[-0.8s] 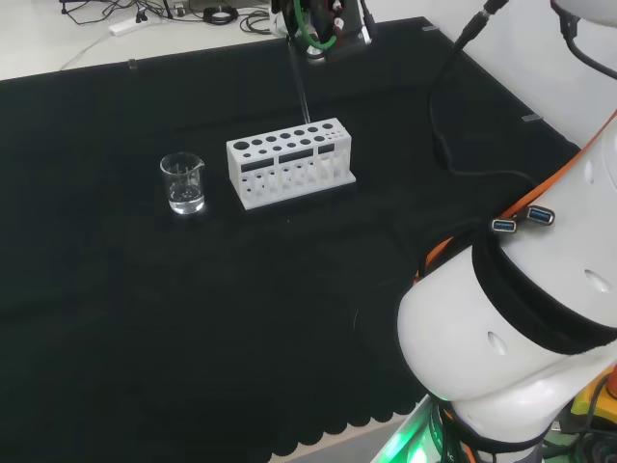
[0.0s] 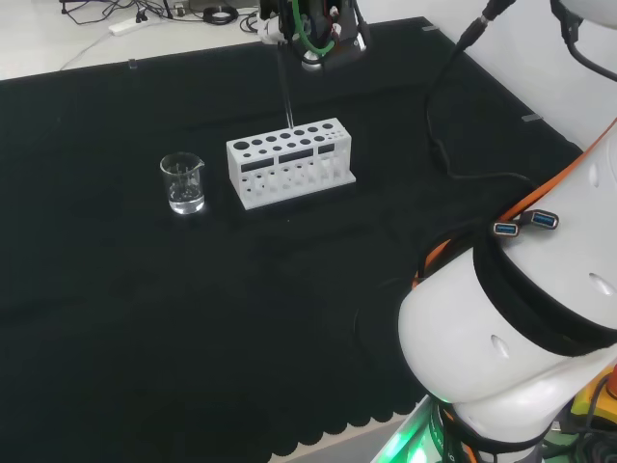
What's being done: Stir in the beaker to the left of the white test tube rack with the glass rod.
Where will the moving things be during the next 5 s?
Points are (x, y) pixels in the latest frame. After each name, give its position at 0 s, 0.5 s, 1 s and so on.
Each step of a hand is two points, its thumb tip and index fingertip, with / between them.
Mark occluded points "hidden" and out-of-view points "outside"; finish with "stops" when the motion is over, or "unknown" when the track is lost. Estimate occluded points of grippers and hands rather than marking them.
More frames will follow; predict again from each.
glass rod: (284, 82) (249, 83) (213, 85) (185, 91) (159, 99) (151, 103) (157, 104) (163, 108) (170, 114) (177, 121) (180, 129)
five-fingered robot hand: (281, 38)/(272, 39) (245, 38)/(235, 39) (208, 38)/(197, 39) (179, 43)/(169, 46) (152, 50)/(142, 54) (144, 53)/(134, 57) (149, 53)/(139, 58) (156, 57)/(145, 61) (162, 63)/(152, 67) (172, 71)/(161, 75) (175, 81)/(165, 86)

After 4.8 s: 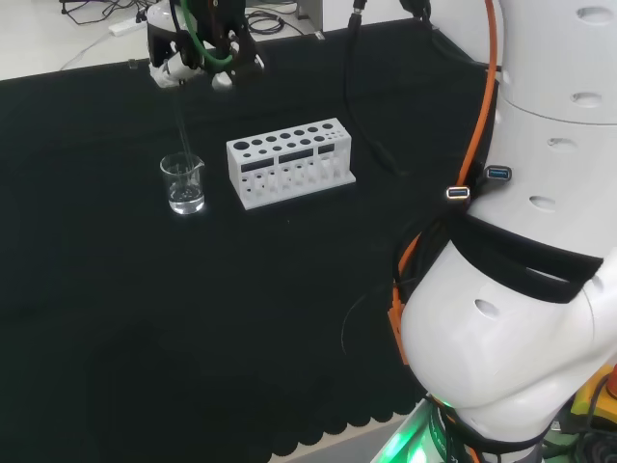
glass rod: (182, 126) (178, 133) (173, 140) (171, 137) (178, 132) (179, 138) (177, 142) (172, 138) (167, 133) (176, 138) (161, 151)
five-fingered robot hand: (177, 78)/(167, 82) (173, 86)/(162, 91) (168, 95)/(157, 100) (165, 93)/(154, 97) (172, 89)/(161, 93) (174, 96)/(163, 100) (171, 99)/(161, 104) (165, 93)/(154, 98) (159, 88)/(148, 93) (170, 95)/(159, 99) (149, 107)/(139, 112)

